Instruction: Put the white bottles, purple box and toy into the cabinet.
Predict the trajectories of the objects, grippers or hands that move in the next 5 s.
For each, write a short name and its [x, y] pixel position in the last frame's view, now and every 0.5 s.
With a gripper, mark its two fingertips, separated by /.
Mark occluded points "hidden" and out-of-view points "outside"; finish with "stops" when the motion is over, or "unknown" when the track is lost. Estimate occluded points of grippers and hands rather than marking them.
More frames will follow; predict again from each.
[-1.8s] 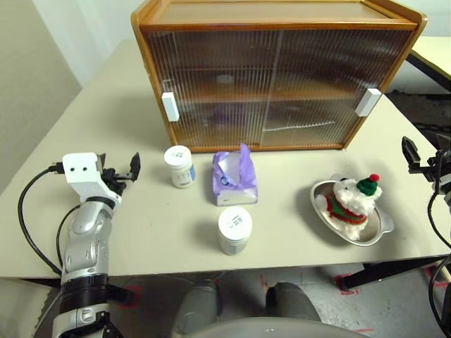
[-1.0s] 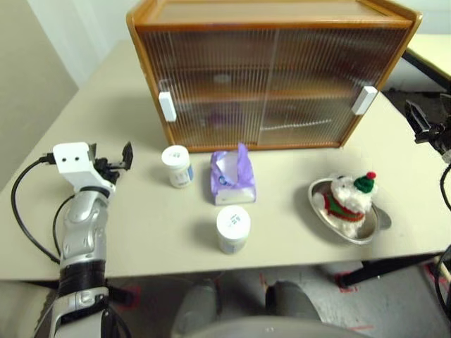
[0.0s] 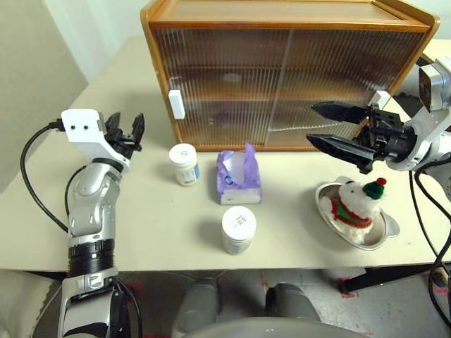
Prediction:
ribbed glass sliding door with white handle: [222, 85] [225, 84] [229, 84] [245, 85] [278, 85] [292, 84] [288, 84] [288, 84] [294, 84] [304, 84] [308, 83]
white bottle with blue label: [185, 165] [187, 164] [188, 164] [188, 164] [184, 165] hidden [175, 167] [175, 167] hidden hidden [173, 168]
purple tissue pack: [239, 177] [241, 177] [242, 176] [242, 176] [238, 176] [234, 176] [231, 176] stops
left gripper: [118, 112]/[142, 113] [155, 105]/[159, 104] [171, 106]/[175, 106] [190, 103]/[194, 103] [220, 96]/[224, 97] [244, 95]/[248, 96] [245, 99]/[248, 101] [228, 100]/[232, 102] [228, 97]/[232, 99] [242, 93]/[246, 94] [247, 91]/[250, 92]
right gripper: [306, 137]/[311, 106] [301, 134]/[307, 105] [298, 131]/[306, 102] [298, 128]/[306, 100] [299, 126]/[308, 99] [298, 126]/[308, 98] [298, 126]/[308, 99] [298, 126]/[308, 98] [299, 126]/[309, 97] [302, 125]/[311, 97] [304, 117]/[316, 90]

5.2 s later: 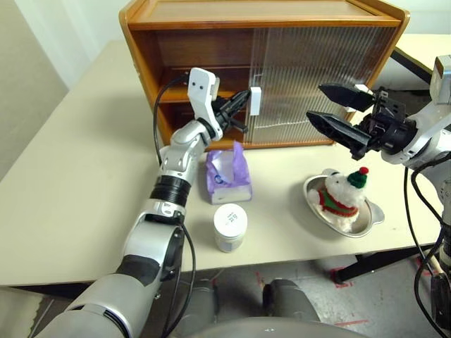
ribbed glass sliding door with white handle: [309, 83] [304, 83] [312, 84] [329, 85] [329, 85] [324, 85] [317, 84] [313, 84] stops
white bottle with blue label: [173, 168] [171, 168] [176, 166] [185, 163] [185, 163] [182, 163] [177, 165] [175, 166] [193, 138] [194, 127] [197, 126]
purple tissue pack: [229, 176] [226, 176] [231, 175] [240, 175] [240, 175] [237, 175] [233, 176] stops
left gripper: [247, 90]/[251, 92] [229, 84]/[233, 85] [173, 104]/[198, 117] [160, 150]/[183, 168] [167, 162]/[187, 179] [173, 158]/[196, 174] [172, 159]/[195, 171] [169, 161]/[192, 170] [187, 133]/[209, 138] [188, 127]/[209, 128] [188, 125]/[209, 126]
right gripper: [306, 113]/[319, 87] [306, 116]/[313, 88] [289, 134]/[293, 104] [278, 134]/[282, 105] [278, 131]/[282, 101] [279, 129]/[284, 100] [280, 128]/[285, 99] stops

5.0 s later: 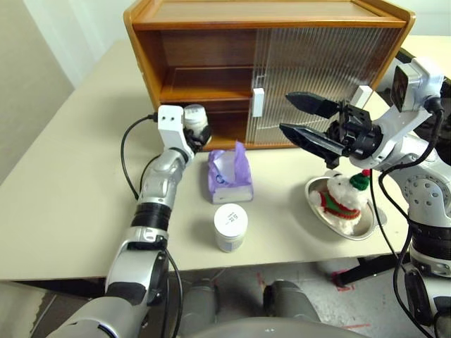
ribbed glass sliding door with white handle: [311, 84] [314, 84] [313, 84] [312, 84] [312, 84] [312, 84] [312, 84] [309, 83] [303, 83] [297, 82] [296, 82]
white bottle with blue label: [197, 126] [206, 120] [206, 121] [206, 121] [206, 121] [206, 121] [206, 122] [211, 121] [220, 119] [228, 118] [228, 118]
left gripper: [188, 125]/[209, 126] [197, 118]/[218, 119] [194, 119]/[218, 120] [191, 119]/[218, 121] [187, 121]/[215, 123] [186, 120]/[204, 121] [185, 118]/[194, 118] [193, 115]/[199, 115] [203, 115]/[209, 115] [214, 115]/[218, 115] [200, 109]/[205, 109]
right gripper: [279, 125]/[285, 96] [279, 124]/[286, 94] [280, 123]/[287, 93] [281, 123]/[288, 92] [283, 122]/[290, 91] [283, 121]/[290, 90] [283, 121]/[290, 88] [285, 119]/[292, 87] [288, 118]/[296, 86] stops

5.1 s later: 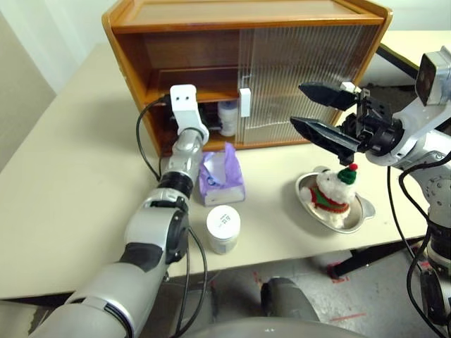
ribbed glass sliding door with white handle: [296, 82] [302, 83] [307, 83] [308, 83] [307, 82] [305, 82] [305, 82] [304, 82] [304, 82] stops
white bottle with blue label: [223, 230] [226, 229] [228, 228] [229, 227] [228, 228] [226, 228] [227, 228] [227, 227] [228, 216] [221, 176] [206, 143]
left gripper: [197, 108]/[202, 108] [191, 108]/[208, 114] [190, 127]/[209, 146] [198, 174]/[202, 211] [208, 210]/[203, 254] [217, 207]/[214, 248] [221, 208]/[223, 250] [225, 205]/[226, 248] [224, 197]/[231, 235] [215, 163]/[227, 191] [198, 135]/[216, 152]
right gripper: [290, 118]/[298, 86] [286, 118]/[293, 87] [282, 119]/[288, 88] [281, 119]/[287, 88] [282, 119]/[288, 89] stops

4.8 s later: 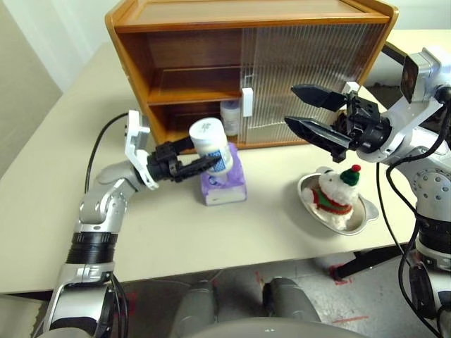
ribbed glass sliding door with white handle: [299, 82] [304, 82] [307, 83] [306, 82] [307, 82] [308, 83] [308, 83] [307, 83] [308, 83] [304, 83] [301, 82]
white bottle with blue label: [211, 146] [197, 138] [190, 132] [192, 124] [194, 121] [196, 120] [198, 120] [198, 120] [199, 120] [196, 121] [193, 121]
left gripper: [204, 137]/[221, 158] [189, 132]/[208, 143] [182, 128]/[203, 132] [183, 123]/[204, 124] [184, 118]/[205, 119] [184, 117]/[208, 119] [183, 118]/[210, 119] [182, 116]/[210, 119] [198, 127]/[217, 140] [208, 140]/[221, 159] [209, 148]/[220, 167]

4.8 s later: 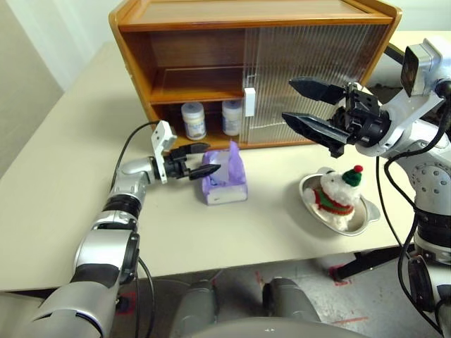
purple tissue pack: [225, 177] [222, 176] [220, 172] [216, 143] [208, 85] [198, 68] [196, 67] [199, 66] stops
left gripper: [210, 145]/[221, 166] [208, 153]/[218, 169] [207, 156]/[214, 165] [202, 131]/[206, 132] [188, 84]/[192, 85] [174, 74]/[178, 75] [175, 68]/[179, 68] [176, 53]/[195, 45] [195, 72]/[208, 69] [206, 86]/[212, 88] [201, 81]/[206, 82]

